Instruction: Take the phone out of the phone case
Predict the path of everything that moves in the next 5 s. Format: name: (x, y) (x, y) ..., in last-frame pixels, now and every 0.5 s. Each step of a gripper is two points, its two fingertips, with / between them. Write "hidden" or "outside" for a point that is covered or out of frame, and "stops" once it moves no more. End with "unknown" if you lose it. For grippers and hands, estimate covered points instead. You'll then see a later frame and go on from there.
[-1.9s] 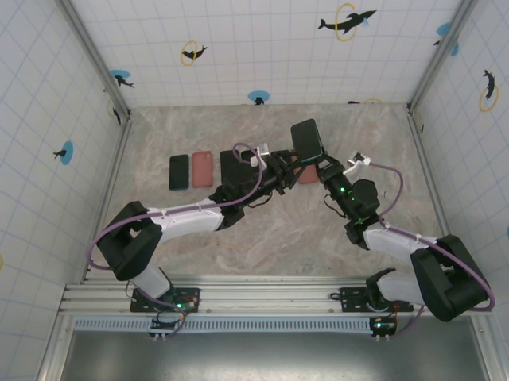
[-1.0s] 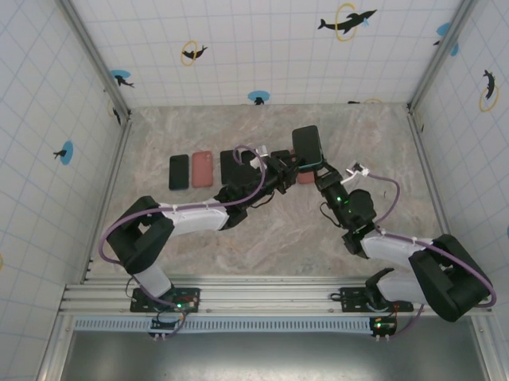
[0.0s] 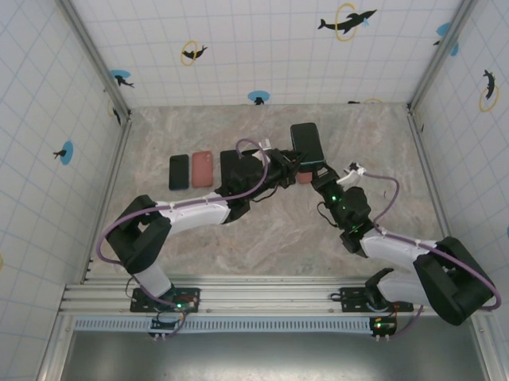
black smartphone: (307, 144) (310, 143) (313, 142) (318, 139) (321, 136) (328, 143) (336, 153) (339, 158) stops
black phone case: (308, 148) (310, 148) (312, 148) (314, 148) (321, 151) (354, 161) (374, 166) (376, 168) (374, 169) (372, 171) (369, 174)
robot's left gripper: (307, 154)/(307, 152) (307, 155)/(307, 153) (312, 152)/(312, 150) (315, 149)/(315, 148) (321, 145)/(321, 144) (326, 153)/(326, 152) (334, 163)/(335, 162) (339, 170)/(340, 169) (341, 170)/(341, 169) (338, 168)/(340, 164) (336, 170)/(339, 166)
robot's right gripper: (315, 158)/(315, 158) (318, 159)/(319, 159) (318, 159)/(318, 160) (319, 157)/(319, 157) (321, 160)/(321, 160) (360, 165)/(360, 166) (380, 171)/(381, 172) (382, 173)/(382, 173) (378, 175)/(379, 176) (377, 177)/(377, 178) (374, 179)/(374, 179)

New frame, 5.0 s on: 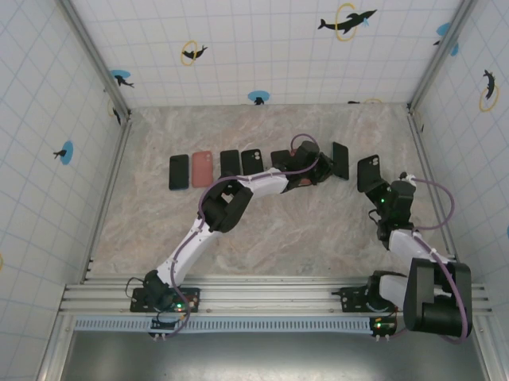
black phone case: (369, 174) (365, 179) (367, 164) (360, 157) (360, 157) (360, 157) (360, 159) stops
robot's left gripper: (336, 170)/(339, 166) (333, 174)/(339, 168) (331, 172)/(339, 165) (330, 156)/(341, 148) (320, 147)/(331, 139) (313, 150)/(324, 141) (311, 150)/(323, 141) (305, 146)/(319, 136) (284, 142)/(305, 134) (215, 167)/(239, 169) (174, 202)/(199, 203)
robot's right gripper: (373, 179)/(374, 179) (369, 182)/(370, 183) (371, 167)/(372, 168) (365, 160)/(365, 161) (365, 160)/(366, 160) (365, 161)/(368, 163) (366, 165)/(370, 166) (366, 165)/(374, 166) (360, 154)/(376, 153) (345, 165)/(370, 163) (349, 201)/(375, 203)

